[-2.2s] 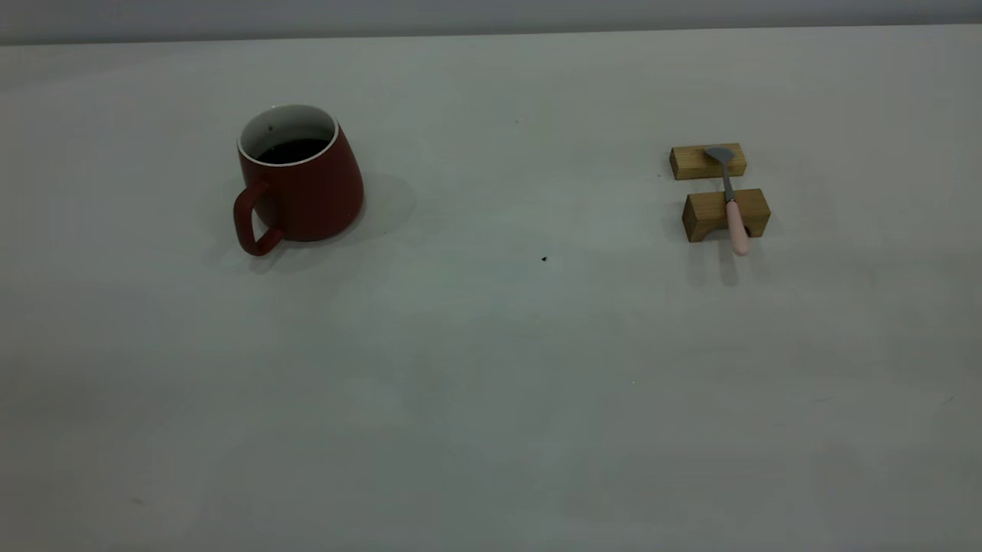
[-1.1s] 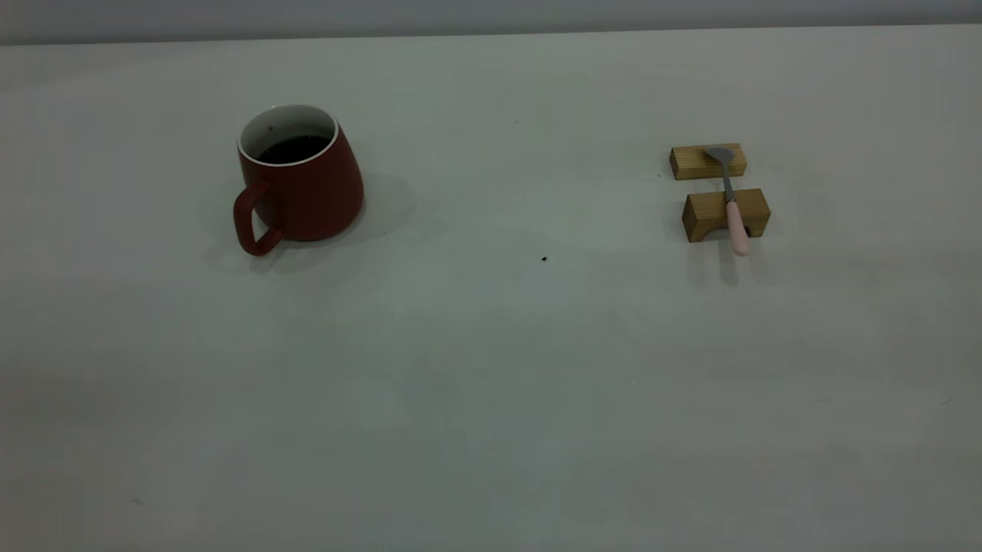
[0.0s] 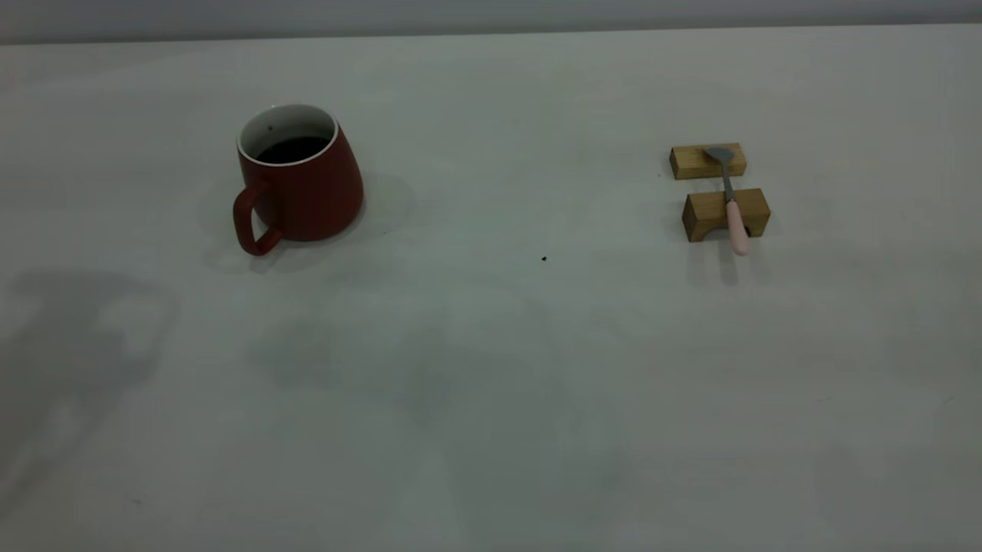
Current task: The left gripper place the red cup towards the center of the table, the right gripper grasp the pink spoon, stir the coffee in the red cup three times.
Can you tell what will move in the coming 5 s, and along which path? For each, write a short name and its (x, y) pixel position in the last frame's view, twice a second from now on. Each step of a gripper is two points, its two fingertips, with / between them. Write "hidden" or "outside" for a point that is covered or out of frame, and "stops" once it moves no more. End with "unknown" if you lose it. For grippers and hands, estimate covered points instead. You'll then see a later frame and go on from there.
red cup: (299, 175) (302, 175) (361, 174) (420, 174) (479, 173) stops
robot's left gripper: outside (76, 110)/(111, 131) (217, 148)/(212, 181) (309, 144)/(300, 177) (420, 145)/(418, 179) (319, 86)/(321, 115) outside outside outside outside outside

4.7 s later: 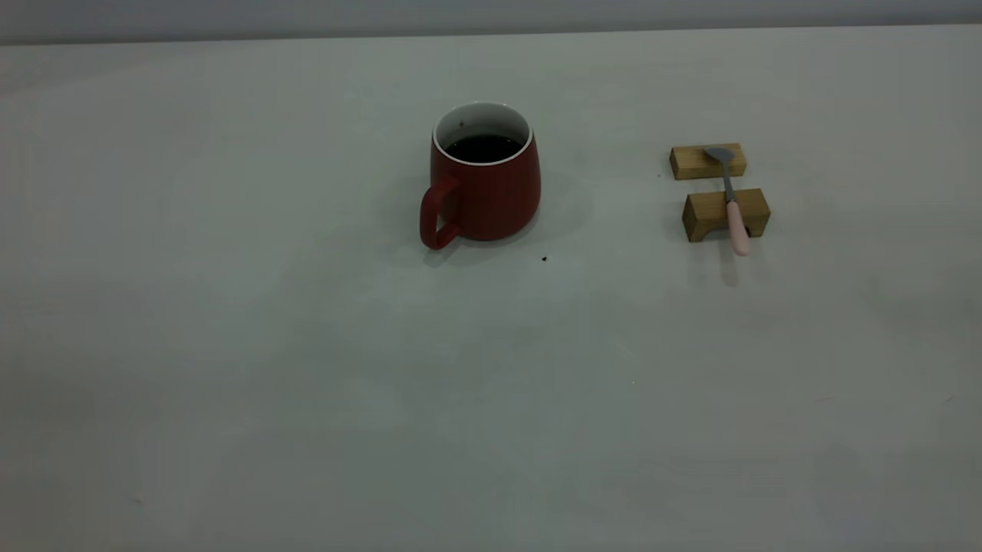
pink-handled spoon: (732, 202) (732, 202) (732, 202) (732, 202) (732, 202) (735, 203) (742, 175) (598, 73) (480, 16) (480, 77) (473, 119)
robot's right gripper: outside outside (835, 80)/(906, 99) (720, 147)/(788, 159) (701, 191)/(767, 197) (699, 248)/(761, 253) (731, 237)/(744, 238) (535, 108)/(549, 120) outside outside (429, 103)/(427, 113)

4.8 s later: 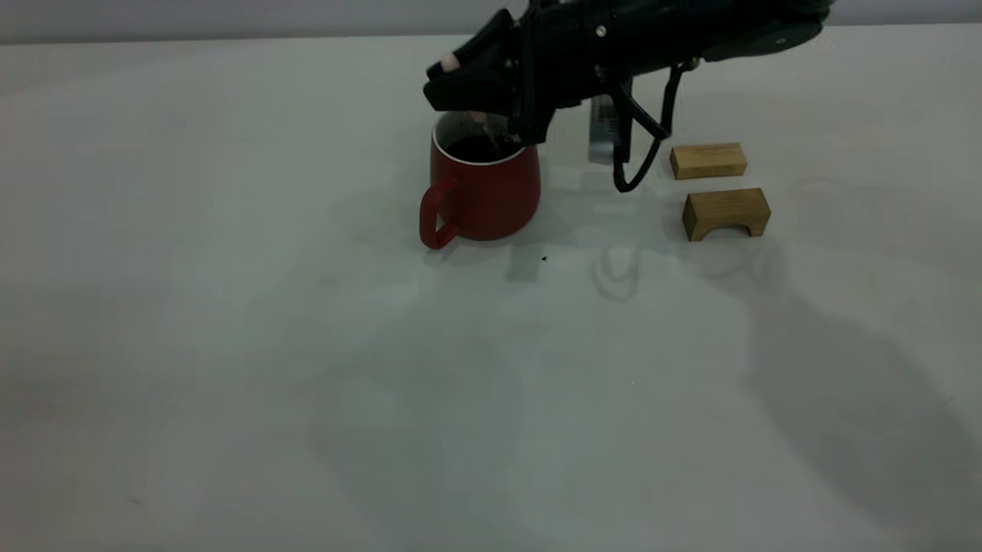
pink-handled spoon: (480, 118) (459, 121) (475, 124) (465, 107) (462, 118) (464, 129) (465, 136) (448, 151) (455, 158) (462, 165) (469, 172)
robot's right gripper: (436, 84)/(434, 95) (392, 91)/(390, 102) (445, 87)/(444, 98) (401, 70)/(399, 82) (450, 86)/(448, 97) (421, 66)/(420, 77) (423, 99)/(422, 109) (412, 113)/(412, 165) (419, 92)/(455, 181) (446, 54)/(475, 111) outside

